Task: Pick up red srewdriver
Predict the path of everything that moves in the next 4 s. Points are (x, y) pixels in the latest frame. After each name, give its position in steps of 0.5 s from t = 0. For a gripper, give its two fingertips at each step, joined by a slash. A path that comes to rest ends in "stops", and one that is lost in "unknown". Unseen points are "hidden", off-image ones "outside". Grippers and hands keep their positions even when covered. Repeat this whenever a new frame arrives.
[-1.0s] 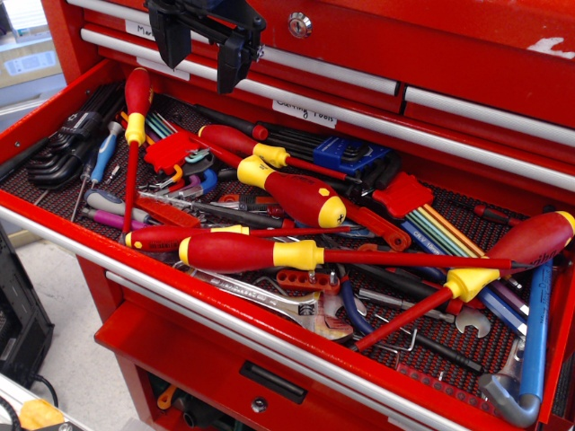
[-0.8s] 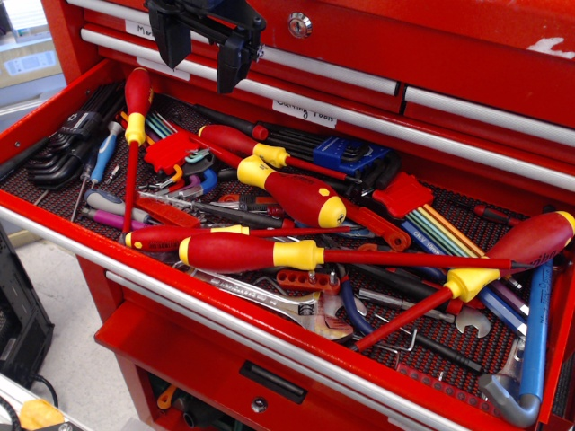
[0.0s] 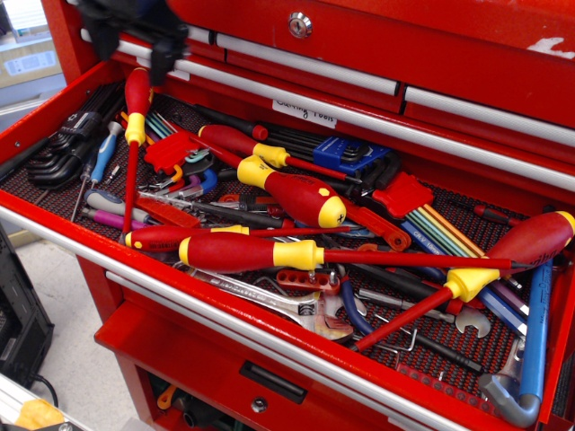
red and yellow screwdriver: (135, 136) (135, 136) (135, 136) (130, 136) (127, 136) (111, 122) (84, 97) (78, 33) (77, 18)
black robot gripper: (104, 59)/(157, 85) (97, 97)/(142, 118) (110, 118)/(150, 136) (114, 119)/(144, 129) (116, 119)/(140, 126) (104, 112)/(127, 120) (84, 97)/(102, 109) (83, 31)/(98, 42) (86, 16)/(101, 28)

